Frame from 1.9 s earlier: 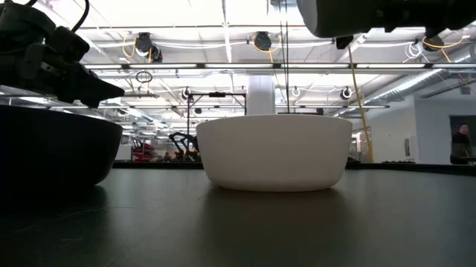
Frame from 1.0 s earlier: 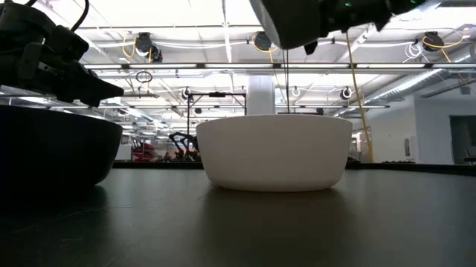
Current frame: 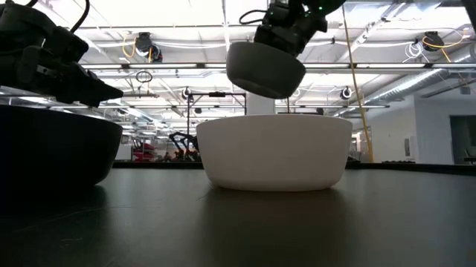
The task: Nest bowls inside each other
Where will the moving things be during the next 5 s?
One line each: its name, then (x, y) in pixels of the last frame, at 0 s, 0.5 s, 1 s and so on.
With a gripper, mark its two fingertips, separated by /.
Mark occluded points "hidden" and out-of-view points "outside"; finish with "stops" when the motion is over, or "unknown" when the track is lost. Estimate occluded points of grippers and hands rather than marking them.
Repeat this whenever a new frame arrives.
dark gray bowl: (266, 70) (270, 77) (258, 85) (250, 87) (245, 88) (239, 89) (244, 94) (254, 105) (253, 119) (250, 123) (250, 122)
right gripper: (262, 73)/(266, 78) (265, 80)/(268, 85) (255, 87)/(258, 92) (250, 90)/(253, 94) (246, 90)/(249, 95) (243, 91)/(246, 96) (248, 97)/(251, 101) (260, 108)/(263, 112) (262, 122)/(265, 126) (259, 125)/(262, 129) (257, 124)/(260, 128)

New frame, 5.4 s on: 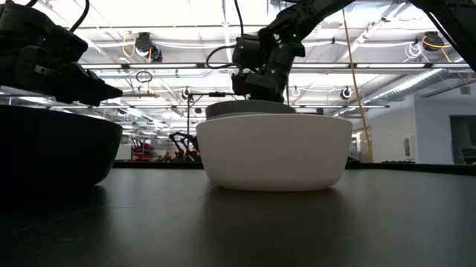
dark gray bowl: (250, 122) (254, 112) (256, 111) (251, 111) (251, 126) stops
right gripper: (257, 124)/(260, 128) (256, 119)/(259, 122) (256, 118)/(259, 122) (254, 116)/(257, 119) (254, 116)/(263, 117) (254, 115)/(263, 116) (257, 119)/(266, 119) (265, 108)/(273, 108) (272, 97)/(280, 96) (280, 87)/(287, 84) (289, 80)/(290, 73)

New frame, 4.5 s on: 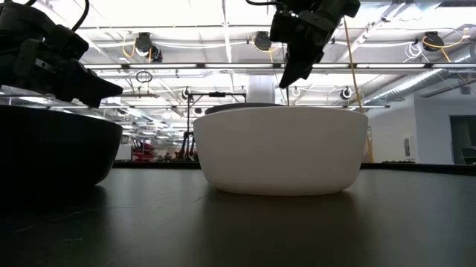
left gripper: (123, 91)/(121, 89) (123, 91)/(121, 89) (123, 92)/(121, 89) (123, 91)/(121, 88) (119, 85)/(117, 88) (109, 73)/(108, 87) (86, 44)/(102, 75) (52, 29)/(100, 77) (34, 59)/(81, 99) (49, 113)/(76, 119) (54, 130)/(73, 126)
right gripper: (280, 87)/(287, 84) (289, 80)/(290, 73) (302, 48)/(323, 68) (335, 51)/(354, 83) (347, 61)/(365, 97) (348, 63)/(366, 98) (349, 65)/(366, 100) (350, 68)/(367, 101) (350, 69)/(368, 102) (350, 70)/(368, 103) (352, 72)/(369, 105)

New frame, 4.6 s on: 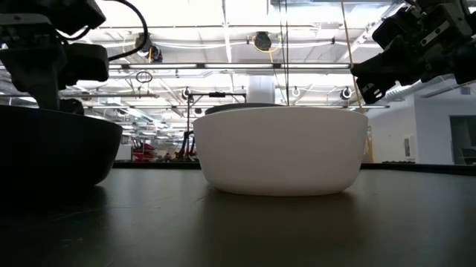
black bowl: (26, 150) (26, 150) (26, 150) (34, 132) (52, 86) (71, 41) (86, 58) (91, 50) (131, 37) (171, 23) (205, 28)
left gripper: (54, 125)/(76, 122) (54, 131)/(72, 127) (54, 137)/(68, 132) (53, 127)/(65, 121) (53, 92)/(63, 85) (52, 58)/(61, 49) (61, 62)/(65, 50) (73, 58)/(77, 46) (116, 47)/(120, 37) (159, 36)/(163, 27) (194, 41)/(197, 32)
right gripper: (350, 70)/(368, 103) (352, 73)/(369, 106) (354, 77)/(370, 109) (355, 78)/(370, 111) (355, 78)/(370, 111) (355, 77)/(370, 111) (354, 76)/(370, 111) (353, 75)/(370, 109) (353, 73)/(369, 107) (353, 71)/(368, 105) (352, 67)/(367, 102)

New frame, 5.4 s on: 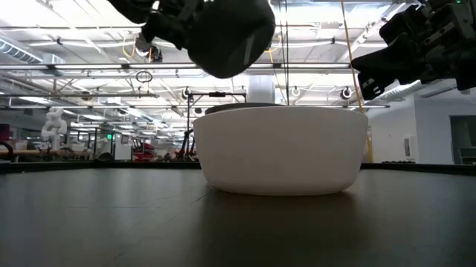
dark gray bowl: (251, 125) (251, 125) (251, 123) (251, 119) (250, 113) (245, 113) (248, 113) stops
black bowl: (231, 35) (242, 61) (246, 87) (245, 85) (249, 105) (245, 108) (248, 109) stops
left gripper: (220, 47)/(224, 39) (231, 72)/(235, 66) (237, 96)/(241, 91) (237, 95)/(242, 90) (245, 114)/(249, 110) (237, 117)/(241, 113) (237, 117)/(244, 114) (236, 114)/(248, 112) (231, 98)/(240, 96) (219, 64)/(221, 63) (207, 30)/(202, 30)

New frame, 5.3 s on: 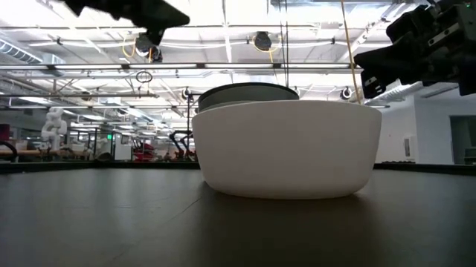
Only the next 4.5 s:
left gripper: (190, 20)/(186, 20) (169, 37)/(166, 36) (149, 55)/(146, 53) (136, 51)/(133, 49) (126, 26)/(123, 23) (123, 21)/(121, 17) (126, 31)/(124, 28) (129, 52)/(128, 49) (131, 72)/(129, 69) (132, 69)/(130, 66)
right gripper: (353, 59)/(366, 97) (353, 61)/(366, 98) (353, 63)/(366, 98) (350, 66)/(365, 99) (349, 67)/(365, 99) (349, 67)/(365, 99) (347, 69)/(364, 101) stops

